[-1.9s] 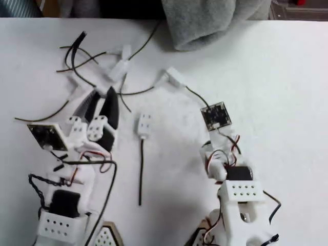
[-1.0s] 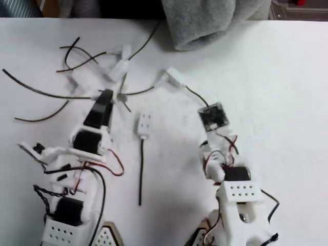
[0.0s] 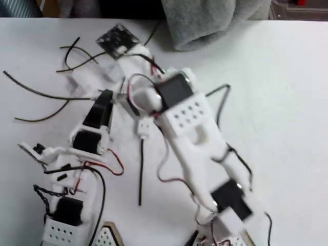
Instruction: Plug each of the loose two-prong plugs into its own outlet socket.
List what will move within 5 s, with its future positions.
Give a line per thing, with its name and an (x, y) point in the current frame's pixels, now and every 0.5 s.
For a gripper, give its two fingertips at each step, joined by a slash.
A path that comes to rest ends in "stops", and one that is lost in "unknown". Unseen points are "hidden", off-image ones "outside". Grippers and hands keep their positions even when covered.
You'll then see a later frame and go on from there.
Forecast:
white two-prong plug with black cord: (77, 94) (79, 105) (81, 116) (82, 123) (83, 123) (81, 123) (82, 123) (74, 124) (69, 127) (69, 131) (69, 131)
left gripper: (111, 98)/(108, 90) (110, 98)/(107, 90) (109, 98)/(106, 90) (109, 98)/(106, 90) (110, 98)/(107, 91) (107, 98)/(104, 90) (108, 98)/(104, 90) (98, 98)/(95, 91) (90, 104)/(88, 97) (88, 114)/(87, 108) (88, 114)/(87, 108)
right gripper: (120, 102)/(129, 94) (118, 98)/(125, 90) (115, 95)/(122, 87) (114, 93)/(120, 85) (114, 93)/(120, 87) (111, 99)/(117, 92) (114, 95)/(122, 87) (145, 91)/(156, 83) (150, 103)/(165, 95) (128, 124)/(147, 112) (133, 130)/(152, 121)

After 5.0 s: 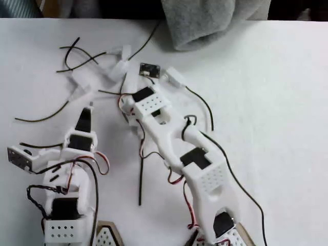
white two-prong plug with black cord: (69, 131) (69, 131) (62, 133) (58, 134) (60, 133) (66, 128) (83, 115) (106, 102) (133, 89) (150, 100) (151, 107)
white outlet socket with black cord: (143, 143) (142, 147) (131, 163) stops
left gripper: (88, 114)/(87, 108) (88, 114)/(87, 108) (81, 115)/(79, 109) (76, 116)/(74, 110) (72, 116)/(74, 109) (70, 114)/(77, 107) (83, 102)/(94, 101) (96, 100)/(109, 102) (111, 104)/(122, 108) (127, 123)/(137, 127) (130, 131)/(140, 135)
right gripper: (133, 130)/(152, 121) (138, 132)/(153, 126) (129, 146)/(144, 140) (126, 137)/(143, 129) (169, 134)/(187, 130) (228, 140)/(243, 144) (228, 141)/(239, 144) stops

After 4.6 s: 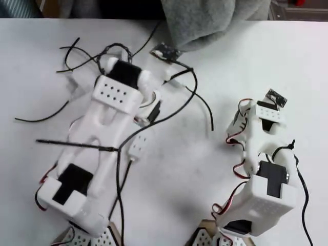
white two-prong plug with black cord: (153, 104) (151, 108) (150, 111) (150, 115) (150, 113) (147, 112) (145, 118) (145, 122) (143, 126) stops
left gripper: (131, 128)/(140, 132) (130, 132)/(140, 136) (130, 135)/(140, 139) (130, 138)/(140, 142) (129, 137)/(140, 141) (127, 136)/(138, 141) (126, 140)/(136, 145) (126, 143)/(136, 148) (124, 145)/(135, 150) (124, 145)/(140, 153) (122, 143)/(142, 151)

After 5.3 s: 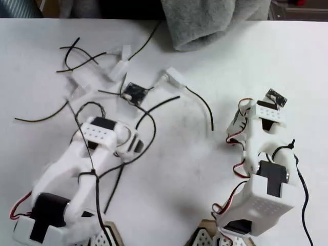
white two-prong plug with black cord: (140, 123) (141, 121) (142, 91) (143, 49) (145, 56) (157, 74) (167, 81) stops
white outlet socket with black cord: (125, 157) (124, 156) (125, 129) (129, 93) (127, 91) (130, 97) stops
left gripper: (119, 140)/(136, 147) (119, 138)/(136, 145) (120, 112)/(137, 117) (126, 76)/(142, 80) (121, 78)/(139, 83) (97, 66)/(125, 74) (53, 52)/(95, 61) (8, 171)/(20, 171) (7, 234)/(13, 232) (53, 164)/(58, 163) (80, 152)/(85, 151)
right gripper: (230, 141)/(238, 144) (230, 141)/(238, 144) (230, 141)/(238, 144) (230, 141)/(238, 144) (230, 141)/(238, 144) (235, 129)/(245, 132) (250, 98)/(263, 102) (268, 41)/(291, 50) (263, 152)/(297, 148) (222, 143)/(228, 142) (198, 151)/(203, 149)

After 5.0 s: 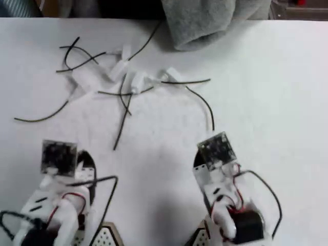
left gripper: (80, 152)/(85, 151) (82, 171)/(88, 171) (84, 177)/(90, 177) stops
right gripper: (198, 151)/(203, 149) (195, 175)/(200, 173) (194, 180)/(199, 178) stops

